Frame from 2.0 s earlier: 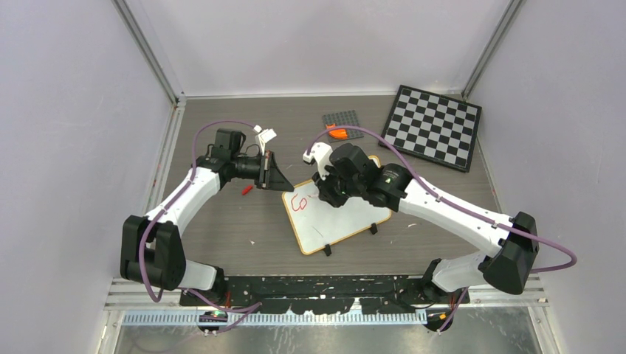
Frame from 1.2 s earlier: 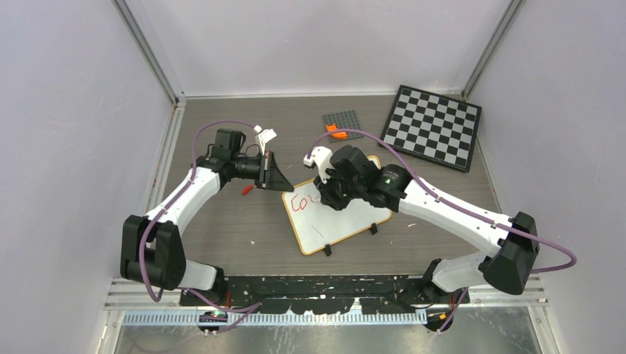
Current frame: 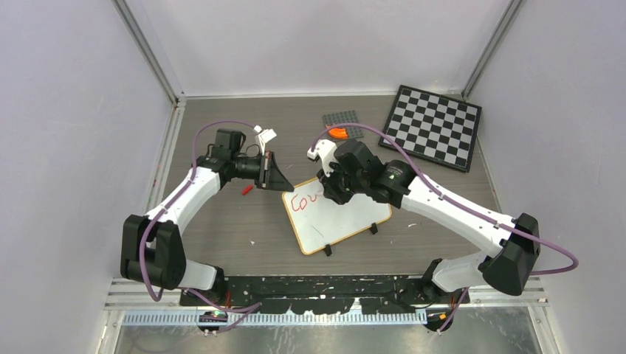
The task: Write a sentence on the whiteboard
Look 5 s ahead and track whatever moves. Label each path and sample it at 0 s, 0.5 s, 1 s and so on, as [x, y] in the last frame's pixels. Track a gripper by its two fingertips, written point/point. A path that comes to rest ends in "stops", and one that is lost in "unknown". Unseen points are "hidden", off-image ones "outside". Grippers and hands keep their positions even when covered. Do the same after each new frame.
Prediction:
red marker pen: [323, 195] [326, 199] [326, 193] [327, 190] [329, 196] [331, 195] [333, 192] stops
robot's right gripper: [327, 193]/[329, 191] [331, 199]/[333, 196] [329, 192]/[332, 189] [332, 190]/[334, 187] [334, 196]/[336, 193] [334, 192]/[336, 189] [335, 190]/[337, 188] [338, 190]/[341, 187] [340, 187]/[342, 184] [337, 187]/[339, 185] [337, 191]/[340, 189]

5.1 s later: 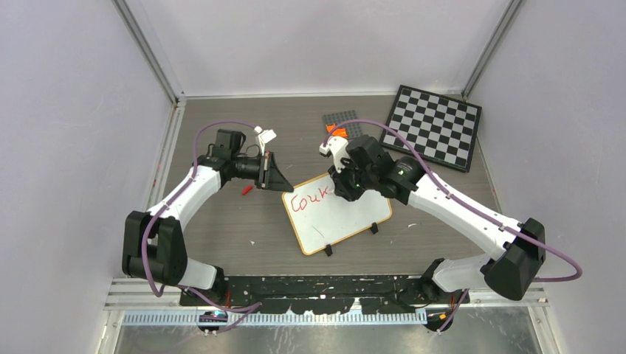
robot's right gripper: [338, 191]/[340, 188] [341, 187]/[344, 184] [340, 185]/[343, 182] [342, 189]/[345, 187] [346, 190]/[349, 187] [347, 183]/[350, 180] [345, 184]/[348, 182] [348, 188]/[350, 185] [348, 181]/[350, 178] [349, 191]/[351, 189] [344, 191]/[346, 189]

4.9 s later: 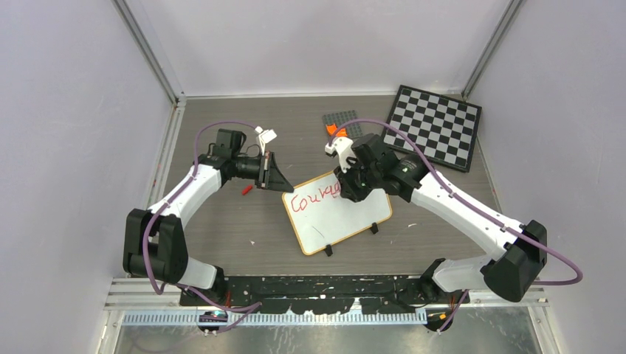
red marker pen: [341, 194] [352, 181] [350, 182] [352, 182] [353, 180] [350, 184] [350, 187] [354, 188] [359, 183] [361, 178] [363, 176]
robot's right gripper: [343, 194]/[346, 191] [355, 181]/[357, 178] [352, 183]/[355, 181] [356, 182]/[359, 179] [355, 178]/[358, 175] [351, 181]/[354, 179] [352, 188]/[355, 186] [358, 190]/[361, 188] [365, 182]/[368, 180] [362, 178]/[365, 175] [367, 175]/[370, 173]

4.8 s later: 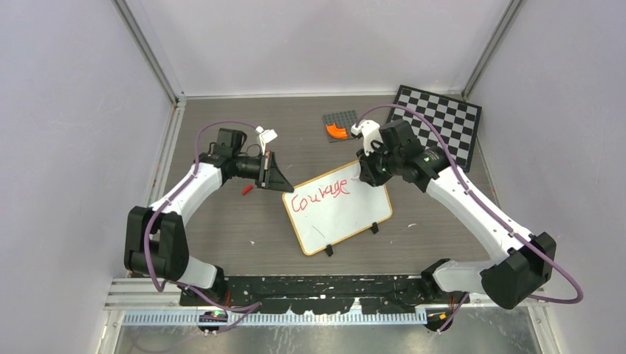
red marker pen: [360, 177] [368, 175] [365, 170] [365, 177] [369, 176] [371, 176] [371, 178] [374, 179] [373, 173] [359, 185] [339, 204]
robot's right gripper: [363, 177]/[365, 175] [371, 176]/[374, 174] [367, 169]/[369, 167] [367, 179]/[370, 177] [372, 183]/[375, 181] [374, 175]/[377, 173] [373, 176]/[376, 174] [377, 179]/[380, 177] [376, 171]/[379, 169] [371, 176]/[374, 174] [345, 198]/[347, 195]

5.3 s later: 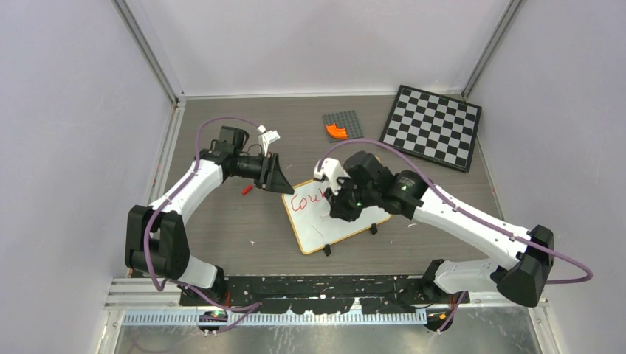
red marker pen: [330, 213] [327, 217] [325, 221] [323, 226] [325, 233] [326, 237] [326, 234] [330, 234] [328, 233] stops
robot's right gripper: [332, 213]/[334, 210] [327, 216]/[328, 212] [324, 223]/[325, 219] [324, 220]/[325, 216] [328, 232]/[329, 228] [329, 232]/[329, 228] [328, 226]/[329, 222] [334, 228]/[335, 224] [331, 228]/[332, 224] stops

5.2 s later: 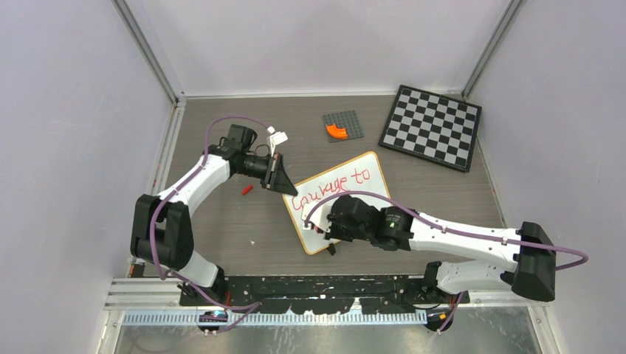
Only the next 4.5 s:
red marker pen: [324, 233] [322, 236] [326, 233] [328, 232] [329, 232] [327, 229] [326, 231] [334, 230] [341, 226] [340, 220]
robot's right gripper: [331, 225]/[331, 221] [331, 232]/[331, 228] [329, 230]/[330, 226] [333, 229]/[334, 225] [337, 226]/[338, 222] [335, 222]/[336, 218] [333, 227]/[334, 223] [339, 230]/[340, 226] [348, 221]/[349, 217] [345, 215]/[347, 212]

